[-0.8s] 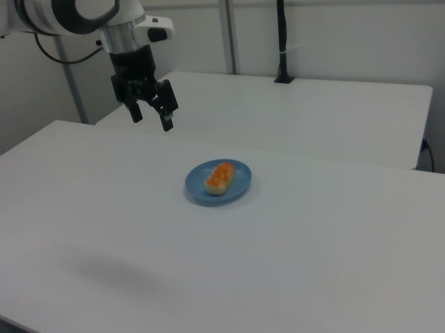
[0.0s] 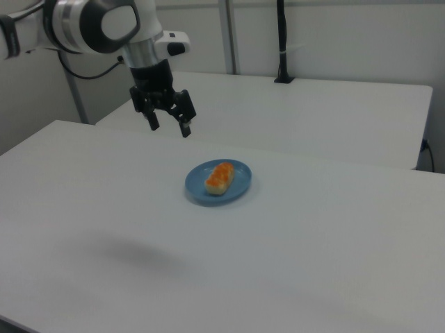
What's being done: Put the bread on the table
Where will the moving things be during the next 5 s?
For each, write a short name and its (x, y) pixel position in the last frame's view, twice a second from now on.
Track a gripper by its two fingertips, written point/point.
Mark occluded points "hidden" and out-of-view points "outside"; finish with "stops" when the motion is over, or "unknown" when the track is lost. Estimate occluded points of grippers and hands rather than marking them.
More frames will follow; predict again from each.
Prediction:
golden bread loaf: (220, 178) (220, 178) (220, 178) (220, 178) (220, 177) (221, 171) (224, 170) (229, 173) (245, 206) (263, 247) (282, 287)
gripper: (186, 135)/(157, 129) (211, 143)/(184, 138) (214, 162)/(189, 157) (223, 172)/(201, 167) (226, 177)/(205, 170) (226, 181)/(213, 177) (224, 157)/(213, 154) (234, 165)/(218, 165) (253, 227)/(233, 224) (283, 285)/(262, 280) (297, 305)/(279, 298)

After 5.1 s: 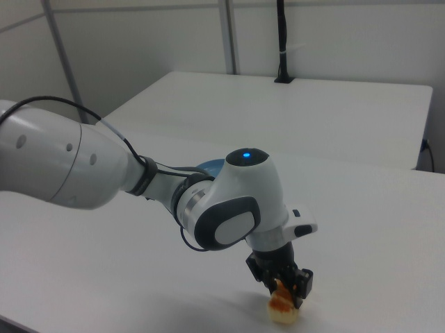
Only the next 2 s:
gripper: (299, 304)/(279, 297) (306, 301)/(270, 286) (276, 227)/(242, 210) (210, 159)/(185, 143) (176, 136)/(146, 126)

